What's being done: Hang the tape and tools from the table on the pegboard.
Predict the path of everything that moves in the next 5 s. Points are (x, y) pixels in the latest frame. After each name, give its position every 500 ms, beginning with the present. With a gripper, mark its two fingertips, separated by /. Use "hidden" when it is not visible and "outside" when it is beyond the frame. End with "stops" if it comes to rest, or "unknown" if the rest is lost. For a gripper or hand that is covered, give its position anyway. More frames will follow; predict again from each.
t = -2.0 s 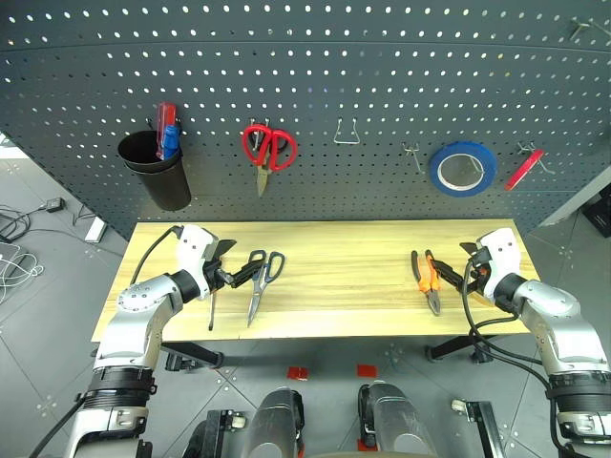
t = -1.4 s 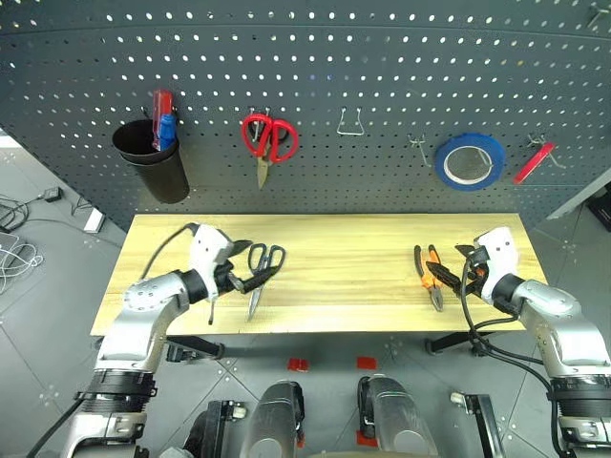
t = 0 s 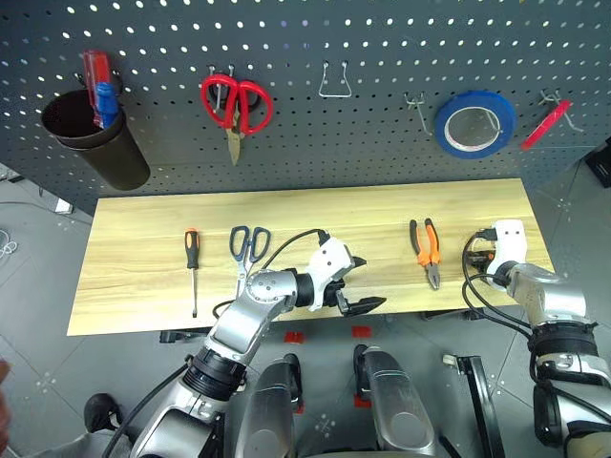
yellow tape roll: hidden (472, 182) (423, 123) (407, 120) (399, 110) (393, 106) (395, 105) (394, 105) (391, 104) (404, 105) (407, 104)
orange-handled pliers: (427, 252) (425, 248) (419, 245) (420, 245) (421, 245) (417, 242) (418, 241) (415, 241) (353, 172) (310, 54) (308, 21)
blue-handled scissors: (247, 258) (242, 257) (237, 259) (238, 258) (238, 258) (236, 258) (236, 257) (235, 257) (234, 257) (238, 255) (240, 255)
orange and black screwdriver: (193, 265) (189, 265) (183, 269) (183, 269) (184, 268) (180, 269) (180, 269) (180, 269) (179, 270) (183, 266) (185, 265)
left gripper: (367, 262)/(387, 300) (332, 200)/(362, 234) (327, 176)/(361, 211) (326, 175)/(361, 210) (325, 200)/(356, 234) (337, 265)/(354, 300) (340, 254)/(361, 288) (336, 248)/(358, 281) (285, 180)/(325, 207) (279, 168)/(321, 191) (273, 168)/(317, 189)
right gripper: (475, 254)/(465, 258) (455, 203)/(441, 208) (401, 143)/(384, 149) (399, 136)/(375, 144) (425, 161)/(387, 170) (457, 242)/(423, 243) (435, 247)/(405, 251) (423, 244)/(410, 246) (365, 173)/(344, 194) (317, 59)/(290, 66) (311, 31)/(285, 34)

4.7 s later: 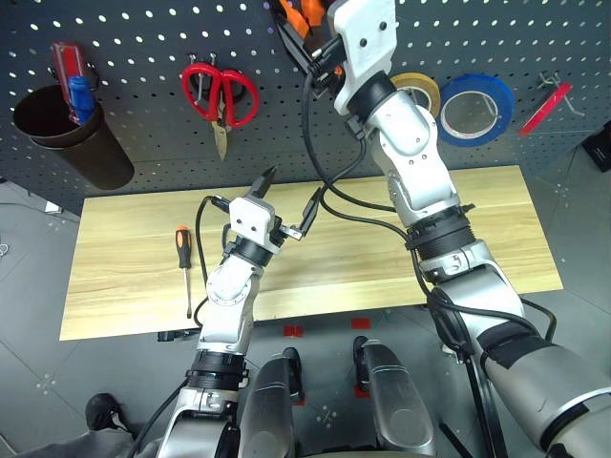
yellow tape roll: (407, 104) (408, 104) (409, 105) (412, 106) (414, 107) (413, 106) (427, 110) (427, 110) (427, 110) (429, 112) (430, 113)
orange-handled pliers: (306, 13) (310, 27) (313, 40) (325, 49) (341, 53) (340, 53) (357, 55) (358, 55) (358, 55) (362, 57) (365, 58)
blue-handled scissors: (239, 255) (241, 255) (243, 255) (245, 253) (247, 253) (246, 253) (255, 250) (255, 233) (257, 191) (256, 153) (257, 125)
orange and black screwdriver: (184, 265) (186, 265) (188, 265) (191, 263) (193, 261) (192, 262) (201, 258) stops
left gripper: (277, 166)/(321, 188) (271, 169)/(315, 189) (264, 172)/(308, 191) (239, 202)/(279, 214) (208, 244)/(241, 248) (229, 258)/(261, 263) (244, 257)/(259, 260) (246, 247)/(257, 249) (249, 212)/(259, 214) (250, 181)/(260, 183) (253, 156)/(265, 159)
right gripper: (307, 19)/(281, 23) (314, 39)/(287, 41) (320, 59)/(294, 59) (360, 94)/(315, 122) (390, 170)/(355, 205) (335, 246)/(317, 285) (335, 243)/(316, 280) (337, 236)/(317, 273) (335, 216)/(313, 255) (338, 163)/(310, 202) (340, 128)/(306, 168)

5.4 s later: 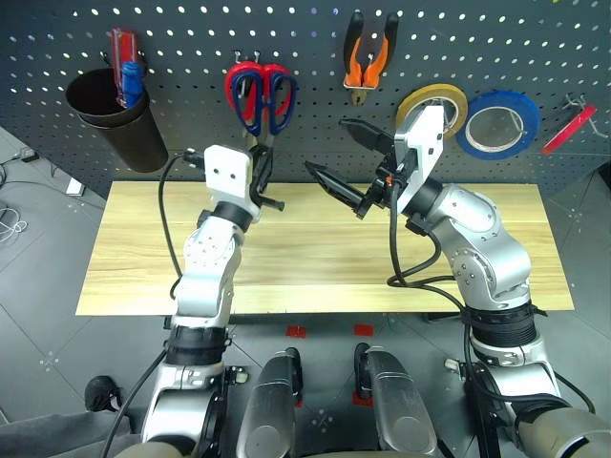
orange-handled pliers: (367, 59) (363, 59) (367, 60) (369, 60) (368, 61) (368, 61) (370, 61) (377, 62) (375, 61) (380, 61) (382, 62)
blue-handled scissors: (262, 114) (259, 112) (259, 111) (261, 111) (261, 110) (261, 110) (264, 109) (269, 108) (267, 108) (272, 108) (275, 109)
orange and black screwdriver: (204, 255) (201, 257) (204, 254) (206, 252) (206, 252) (207, 252) (195, 193) (150, 55) hidden (107, 40) (129, 81)
left gripper: (260, 144)/(271, 147) (239, 166)/(281, 169) (196, 203)/(238, 204) (176, 227)/(210, 228) (186, 231)/(210, 232) (197, 236)/(210, 237) (186, 184)/(202, 185) (141, 53)/(165, 55) outside (100, 24)/(122, 25) (82, 0)/(158, 0)
right gripper: (339, 121)/(305, 162) (340, 115)/(305, 157) (323, 168)/(295, 210) (311, 211)/(290, 253) (312, 221)/(292, 262) (314, 232)/(295, 272) (302, 185)/(276, 230) (291, 121)/(256, 171) (290, 115)/(253, 164) (282, 116)/(246, 171) (290, 115)/(256, 169)

